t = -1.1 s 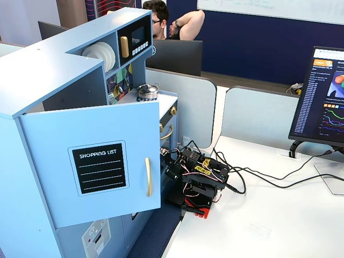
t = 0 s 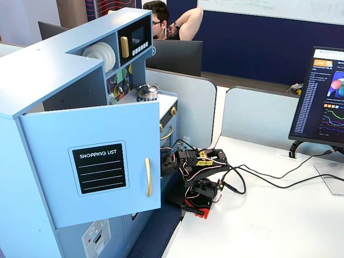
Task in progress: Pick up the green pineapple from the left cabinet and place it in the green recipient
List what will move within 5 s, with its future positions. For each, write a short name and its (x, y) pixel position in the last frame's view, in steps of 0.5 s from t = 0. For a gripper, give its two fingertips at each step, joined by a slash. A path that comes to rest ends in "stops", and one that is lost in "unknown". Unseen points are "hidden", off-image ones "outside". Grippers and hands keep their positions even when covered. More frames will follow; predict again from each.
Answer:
black robot gripper: (137, 167)/(138, 173) (128, 159)/(130, 170) (119, 152)/(122, 167) (110, 149)/(113, 164) (104, 151)/(106, 164) (101, 152)/(103, 162) (103, 148)/(104, 157) (115, 146)/(116, 155) (130, 136)/(131, 145) (125, 113)/(125, 121) (115, 99)/(114, 108)

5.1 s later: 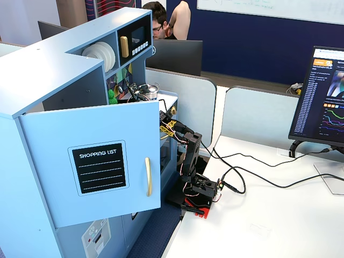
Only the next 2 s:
black robot gripper: (113, 97)/(112, 105) (125, 108)/(123, 118) (134, 123)/(133, 134) (140, 146)/(140, 154) (145, 170)/(146, 174)

